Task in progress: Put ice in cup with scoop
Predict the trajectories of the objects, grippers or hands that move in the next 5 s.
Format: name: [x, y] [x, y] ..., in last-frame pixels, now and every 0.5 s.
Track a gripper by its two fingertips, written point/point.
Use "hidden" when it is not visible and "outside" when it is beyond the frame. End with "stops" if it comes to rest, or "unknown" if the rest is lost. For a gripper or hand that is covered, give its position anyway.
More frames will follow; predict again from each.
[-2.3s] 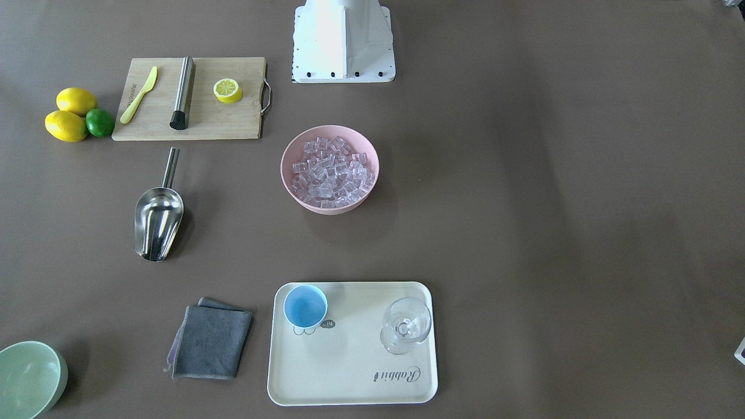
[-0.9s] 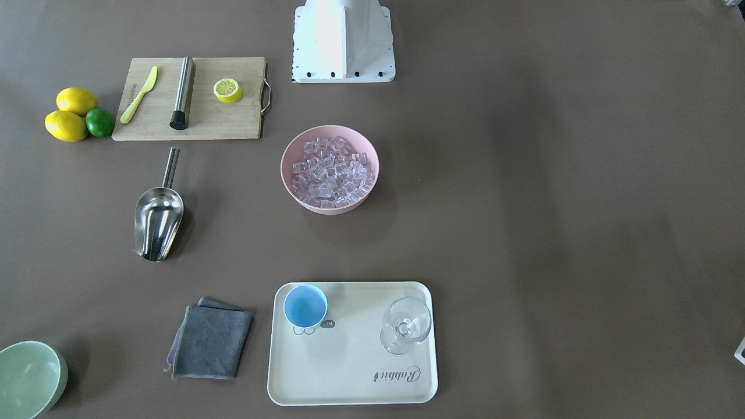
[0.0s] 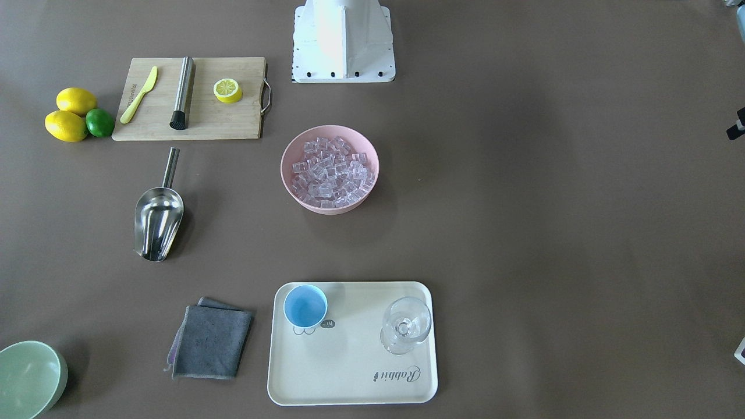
metal scoop: [161, 213] [161, 213] [161, 213] [161, 213] [161, 213] [162, 212] [164, 211] [166, 209] [160, 205] [137, 200] [106, 193]
robot's left gripper: outside/[732, 131] outside/[708, 142] [709, 161]/[664, 142] [654, 156]/[611, 134] [597, 155]/[562, 128] [574, 153]/[543, 125] [520, 137]/[498, 105] [482, 147]/[464, 117] [452, 156]/[437, 125] [427, 170]/[415, 138] [409, 183]/[399, 151]
robot's right gripper: outside [35, 162]/outside [126, 164]/[82, 161] [177, 168]/[136, 164] [192, 167]/[152, 163] [199, 169]/[163, 167] [196, 170]/[174, 169] [191, 167]/[183, 167] [185, 163]/[177, 163] [154, 153]/[144, 154] [73, 162]/[62, 166]

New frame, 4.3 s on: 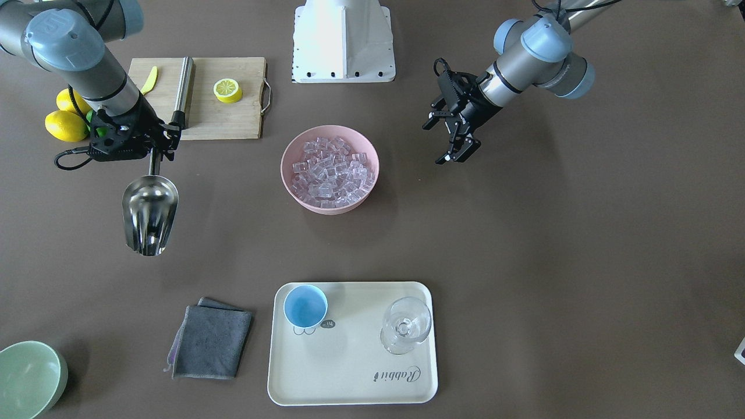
metal scoop: [151, 203] [120, 196] [89, 189] [76, 176] [99, 150] [122, 124] [155, 118] [187, 118] [214, 131] [242, 144] [261, 152]
robot's left gripper: [437, 163]/[425, 132] [417, 177]/[406, 145] [405, 185]/[395, 153] [401, 186]/[390, 153] [395, 190]/[383, 159] [390, 191]/[379, 160] [392, 188]/[381, 156] [396, 185]/[385, 154] [401, 182]/[391, 152] stops
robot's right gripper: [172, 158]/[163, 159] [111, 158]/[100, 161] [54, 158]/[42, 163] [38, 141]/[28, 147] [25, 122]/[16, 130] [47, 108]/[42, 117] [77, 94]/[74, 103] [121, 97]/[118, 107] [161, 99]/[157, 109] [179, 103]/[175, 113] [199, 105]/[194, 114]

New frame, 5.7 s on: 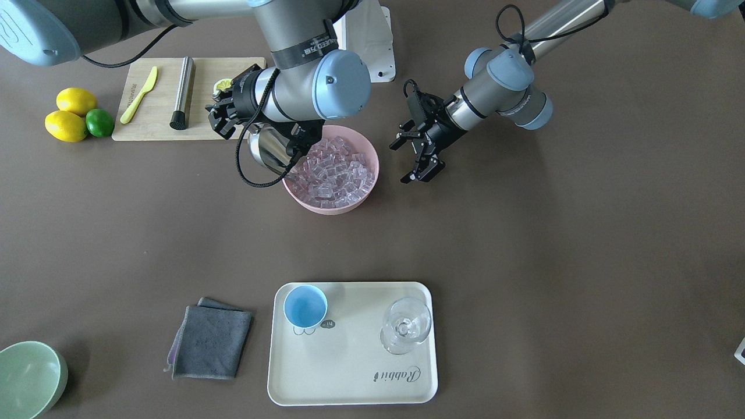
metal scoop: [270, 148] [278, 145] [285, 141] [289, 145] [292, 150] stops
clear ice cube: [364, 184] [365, 183] [365, 182] [374, 195] [385, 211] [380, 233] [374, 242] [372, 244] stops
clear ice cube: [361, 172] [361, 172] [362, 171] [365, 170] [368, 169] [367, 169] [370, 185] [375, 209] [380, 234] [382, 241] [382, 241]
clear ice cube: [355, 166] [356, 166] [356, 165] [358, 164] [359, 163] [362, 162] [365, 163] [367, 164] [370, 165] [375, 189] [382, 222]
clear ice cube: [350, 186] [351, 186] [351, 186] [354, 186] [358, 185] [359, 183] [359, 182] [360, 182] [362, 182] [360, 190] [358, 202]
small heap of ice cubes: [320, 169] [321, 169] [322, 170] [324, 170] [327, 170] [327, 168] [328, 167] [330, 165] [331, 163] stops
robot's right gripper: [216, 101]/[211, 110] [226, 96]/[221, 104] [231, 94]/[226, 101] [236, 102]/[231, 110] [239, 115]/[235, 123] [230, 119]/[227, 126] [233, 129]/[230, 136] [231, 132]/[228, 140] [233, 138]/[230, 145] [237, 145]/[235, 152] [238, 153]/[236, 160]

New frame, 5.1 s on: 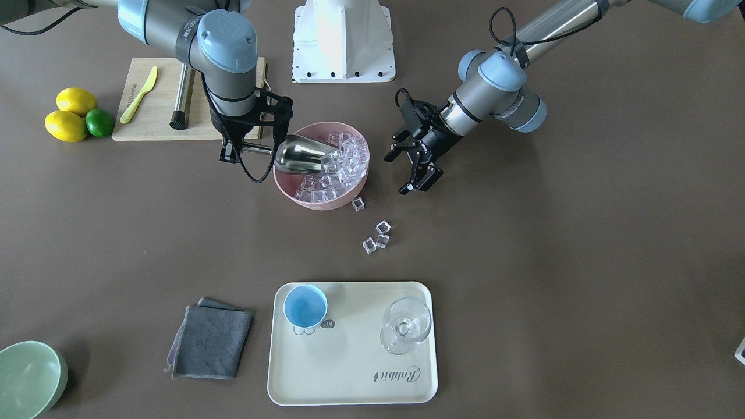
metal scoop: [296, 152] [297, 147] [298, 141] [300, 134] [300, 123] [301, 113] [275, 129] [251, 153] [230, 179] [209, 205] [228, 216]
small heap of ice cubes: [333, 159] [333, 153] [334, 146] [333, 139] [332, 129] [330, 119] [300, 140] [273, 167] [247, 198] [222, 229] [239, 242]
robot's left gripper: [401, 194]/[388, 164] [402, 195]/[389, 165] [402, 195]/[389, 165] [402, 195]/[389, 165] [403, 195]/[390, 165] [403, 195]/[390, 165] [404, 195]/[390, 165] [412, 199]/[397, 169] [429, 202]/[413, 173] [469, 209]/[451, 179] [561, 209]/[536, 179]
robot's right gripper: [238, 154]/[236, 161] [242, 155]/[241, 162] [245, 151]/[244, 158] [248, 143]/[247, 151] [253, 132]/[252, 140] [250, 123]/[249, 130] [228, 128]/[226, 136] [190, 141]/[186, 149] [183, 142]/[175, 149] [202, 149]/[192, 153] [242, 162]/[232, 165]

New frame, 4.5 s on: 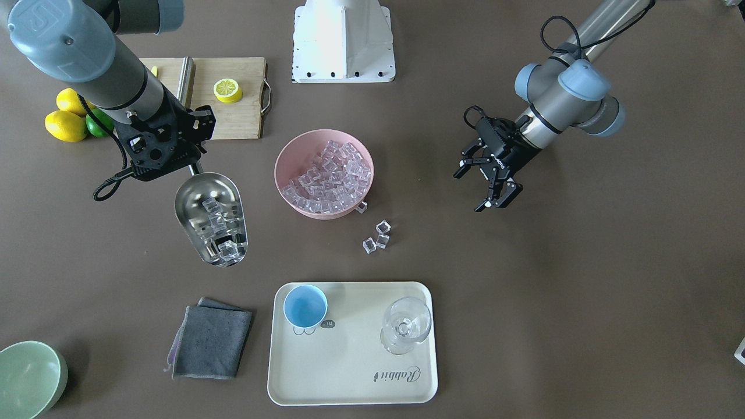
metal scoop: [207, 207] [230, 217] [253, 227] [276, 236] [294, 226] [295, 221] [294, 219] [292, 217] [277, 208] [227, 183] [189, 185]
small heap of ice cubes: [220, 232] [241, 243] [261, 255] [282, 266] [300, 258] [302, 271] [304, 285] [305, 300] [306, 311] stops
robot's left gripper: [475, 209]/[456, 179] [570, 207]/[543, 177] [655, 193]/[619, 169] [724, 183]/[680, 166] outside/[700, 160] outside/[704, 158] outside/[709, 149] outside/[708, 144] outside/[713, 135] outside/[729, 128] outside
robot's right gripper: [204, 149]/[194, 154] [245, 163]/[236, 166] [266, 173]/[256, 175] [280, 164]/[270, 166] [297, 151]/[288, 153] [299, 146]/[289, 148] [302, 142]/[293, 143] [301, 142]/[292, 143] [289, 134]/[280, 136] [237, 112]/[227, 114] [201, 114]/[191, 115]

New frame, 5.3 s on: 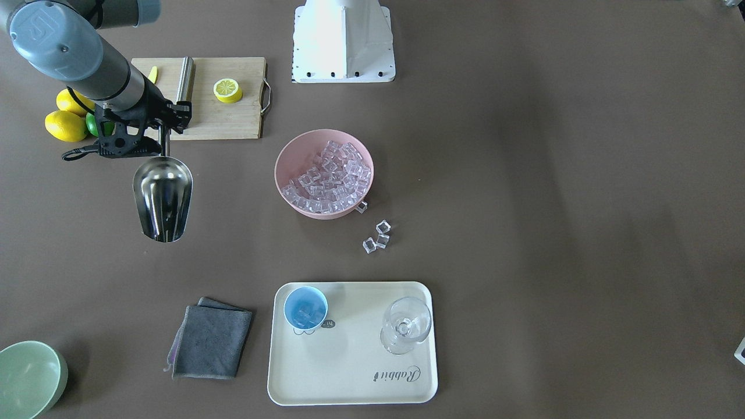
metal scoop: [163, 186] [165, 193] [167, 200] [169, 204] [170, 206] [172, 209] stops
robot's right gripper: [182, 129]/[173, 130] [178, 147]/[170, 148] [188, 157]/[181, 158] [191, 157]/[183, 158] [191, 158]/[183, 158] [193, 163]/[186, 164] [195, 164]/[188, 165] [204, 161]/[179, 164] [209, 157]/[172, 162] [200, 154]/[162, 158] [176, 143]/[132, 149]

